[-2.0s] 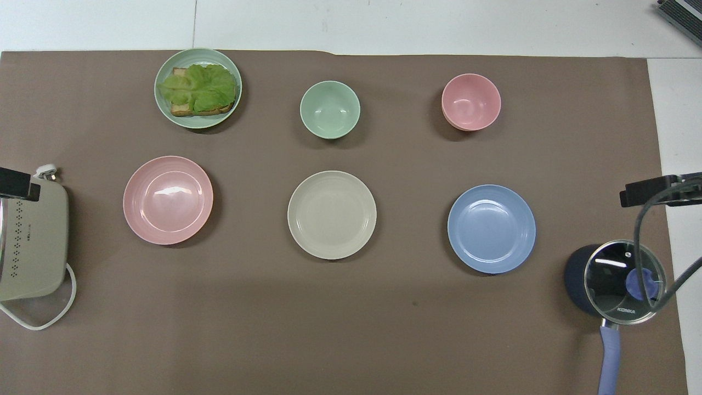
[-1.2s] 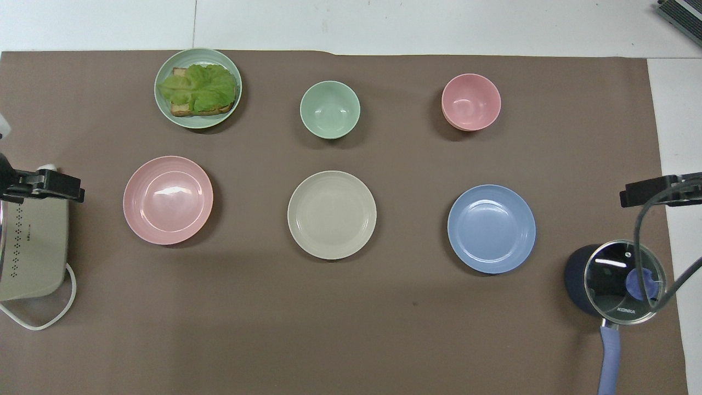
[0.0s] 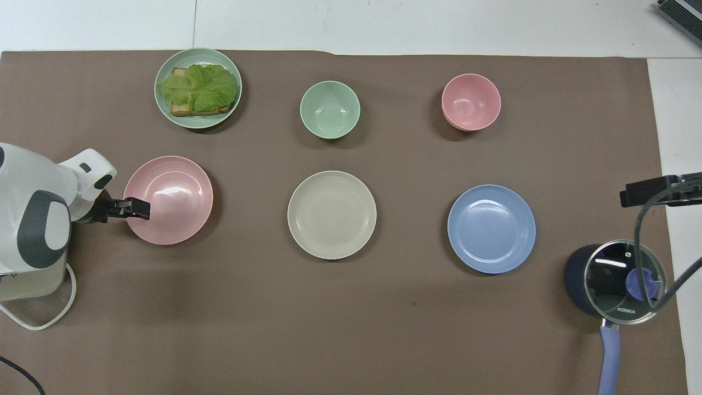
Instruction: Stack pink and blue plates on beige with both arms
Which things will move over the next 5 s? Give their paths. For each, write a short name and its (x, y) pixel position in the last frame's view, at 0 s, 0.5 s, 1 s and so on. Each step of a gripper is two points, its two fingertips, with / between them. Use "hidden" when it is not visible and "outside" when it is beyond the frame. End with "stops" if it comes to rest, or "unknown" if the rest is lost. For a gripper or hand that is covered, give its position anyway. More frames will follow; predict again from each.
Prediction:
pink plate: (168, 200) (168, 200) (171, 215) (189, 212) (243, 200) (303, 198) (331, 203) (328, 206) (331, 214) stops
robot's left gripper: (150, 213)/(112, 216) (150, 218)/(116, 224) (137, 222)/(133, 223) (135, 218)/(133, 219) (204, 212)/(202, 213) (275, 210)/(273, 211) (294, 218)/(293, 219) (292, 221)/(290, 221) (300, 214)/(277, 225) (218, 166)/(175, 184) (106, 165)/(48, 172)
robot's right gripper: (692, 195)/(627, 199) (692, 195)/(627, 199) (692, 195)/(627, 199) (692, 195)/(627, 199) (692, 195)/(627, 199) (693, 196)/(628, 199) (695, 196)/(631, 198) (687, 197)/(624, 199) (674, 200)/(614, 202) (649, 199)/(593, 201) (618, 201)/(568, 203)

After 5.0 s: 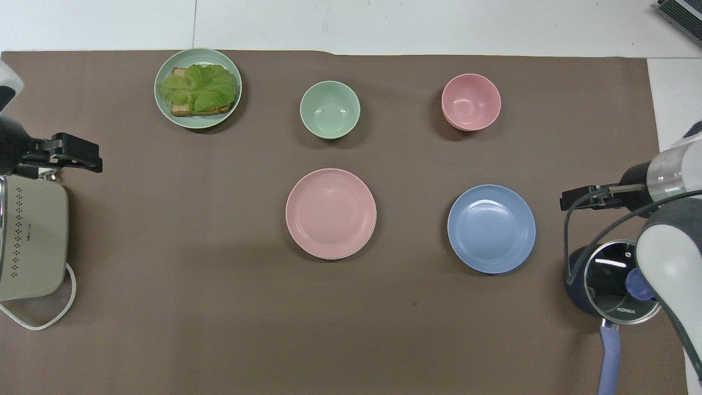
blue plate: (491, 228) (491, 228) (491, 228) (491, 228) (491, 228) (492, 232) (500, 227) (492, 220) (434, 216) (368, 222) (331, 224)
robot's left gripper: (101, 165)/(43, 172) (72, 173)/(8, 178) stops
robot's right gripper: (614, 202)/(565, 204) (588, 211)/(544, 215) (569, 215)/(529, 222) (557, 215)/(521, 224) (542, 222)/(524, 227) (533, 223)/(531, 223) (548, 214)/(546, 214) (549, 211)/(547, 211) (487, 212)/(485, 212) (418, 221)/(416, 221) (378, 224)/(376, 224)

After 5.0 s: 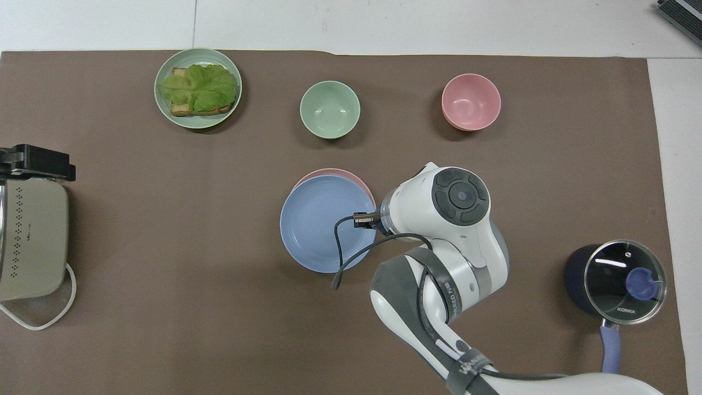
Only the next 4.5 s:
robot's right gripper: (377, 224)/(375, 224) (372, 221)/(370, 221) (401, 208)/(370, 207) (477, 183)/(433, 180) (511, 177)/(458, 172) (586, 172)/(525, 159) (693, 181)/(628, 166) (683, 196)/(619, 193) (668, 207)/(606, 204) (688, 209)/(623, 207)

